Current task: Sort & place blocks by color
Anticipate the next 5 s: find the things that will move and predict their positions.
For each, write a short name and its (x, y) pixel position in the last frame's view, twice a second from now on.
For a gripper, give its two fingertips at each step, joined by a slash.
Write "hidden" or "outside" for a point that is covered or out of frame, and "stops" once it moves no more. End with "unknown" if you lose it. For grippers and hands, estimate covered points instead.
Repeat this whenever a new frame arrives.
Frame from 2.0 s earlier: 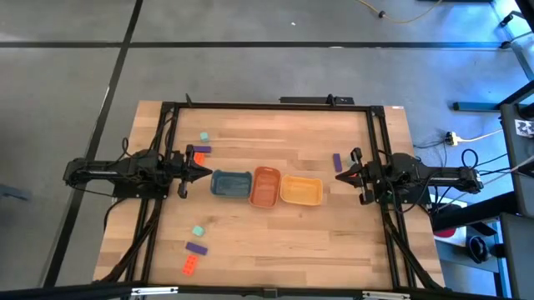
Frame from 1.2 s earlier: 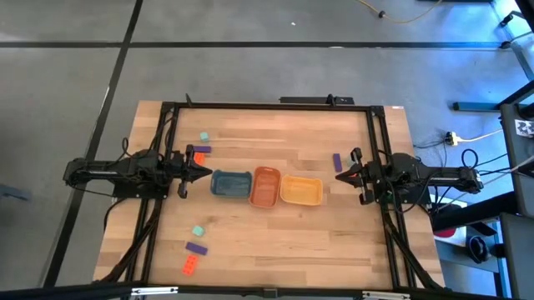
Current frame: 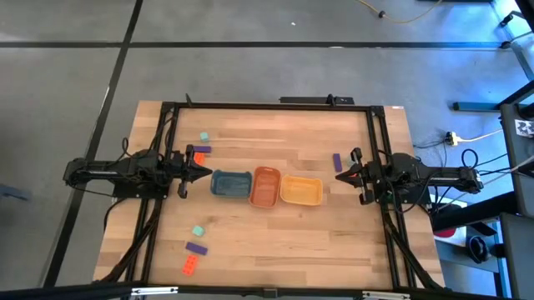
robot's right gripper: (336, 178)/(336, 177) (336, 178)/(336, 177) (336, 178)/(336, 177) (336, 178)/(336, 177) (378, 148)/(377, 147) (337, 137)/(338, 135) (346, 150)/(361, 150) (348, 156)/(363, 156) (347, 161)/(361, 162) (346, 158)/(358, 159) (351, 155)/(357, 155)

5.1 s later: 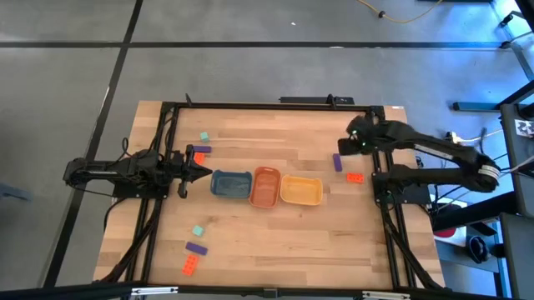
long mint green block: hidden hidden (310, 159) (299, 166) (296, 165) (293, 170) (295, 182) hidden hidden hidden (306, 189)
robot's left gripper: (212, 173)/(212, 173) (212, 173)/(212, 173) (212, 173)/(212, 173) (208, 160)/(208, 160) (231, 148)/(231, 157) (250, 148)/(250, 161) (232, 134)/(232, 147) (227, 130)/(226, 143) stops
robot's right gripper: (350, 149)/(357, 148) (325, 139)/(327, 135) (309, 161)/(309, 156) (299, 170)/(299, 165) (297, 167)/(296, 161) (294, 171)/(293, 164) (301, 189)/(303, 182) (309, 193)/(311, 186) (306, 194)/(308, 185) (307, 196)/(310, 184) (314, 195)/(317, 178)

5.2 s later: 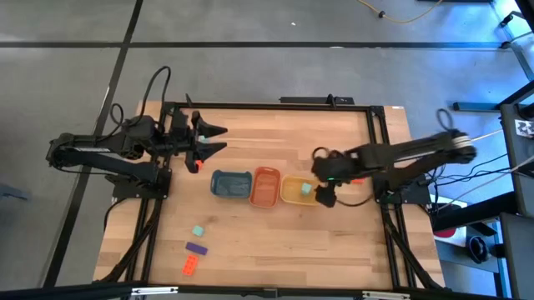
mint green cube: (204, 136) (204, 136) (204, 136) (204, 136) hidden hidden hidden hidden hidden (224, 140) (240, 144)
robot's left gripper: (227, 131)/(227, 143) (228, 136)/(228, 149) (227, 128)/(230, 138) (194, 125)/(205, 124) (197, 135)/(208, 132) (199, 138)/(209, 135) (201, 139)/(211, 135) (207, 135)/(212, 133) (220, 115)/(221, 118) (223, 137)/(223, 141) (245, 144)/(244, 146)
robot's right gripper: (315, 191)/(321, 175) (300, 171)/(301, 156) (300, 171)/(301, 156) (300, 171)/(301, 156) (300, 171)/(301, 156) (300, 171)/(301, 156) (300, 171)/(301, 156) (300, 171)/(301, 156) (300, 165)/(302, 150) (287, 169)/(290, 149) (256, 162)/(262, 140)

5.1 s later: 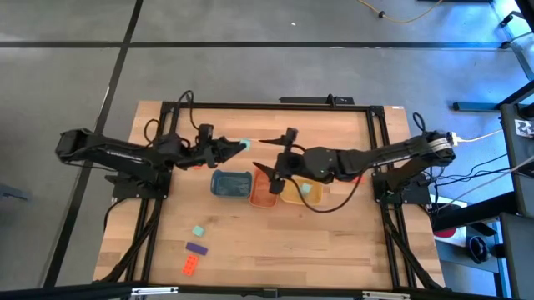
mint green cube: (244, 145) (257, 152) (259, 152) (261, 152) (274, 149) (290, 155) (295, 164) (295, 167) (296, 172) (296, 178) hidden
robot's left gripper: (248, 144)/(246, 145) (260, 151)/(259, 153) (260, 151)/(259, 153) (259, 148)/(257, 151) (235, 133)/(234, 138) (222, 140)/(222, 149) (223, 149)/(223, 159) (223, 148)/(223, 159) stops
robot's right gripper: (253, 161)/(260, 140) (248, 163)/(253, 141) (251, 156)/(254, 146) (250, 156)/(253, 147) (269, 150)/(272, 141) (289, 162)/(291, 153) (289, 170)/(289, 162) (289, 173)/(289, 165) (294, 174)/(295, 167) (293, 186)/(295, 180) (293, 192)/(295, 186)

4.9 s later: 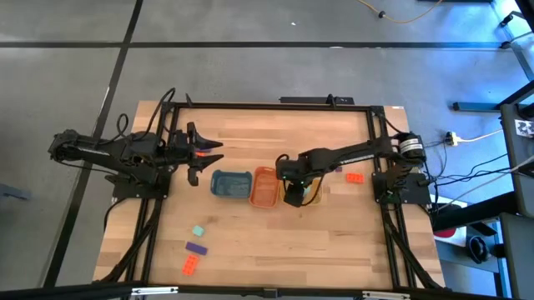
robot's left gripper: (223, 145)/(224, 155) (223, 145)/(224, 155) (223, 145)/(224, 155) (223, 145)/(224, 155) (223, 146)/(224, 156) (223, 146)/(224, 156) (223, 146)/(224, 156) (223, 146)/(224, 156) (209, 197)/(208, 206) (191, 223)/(195, 230) (193, 224)/(199, 230)
robot's right gripper: (292, 191)/(295, 185) (293, 193)/(296, 186) (293, 194)/(296, 186) (296, 188)/(299, 179) (293, 179)/(295, 171) (293, 168)/(294, 158) (293, 169)/(293, 158) (293, 164)/(293, 163) stops

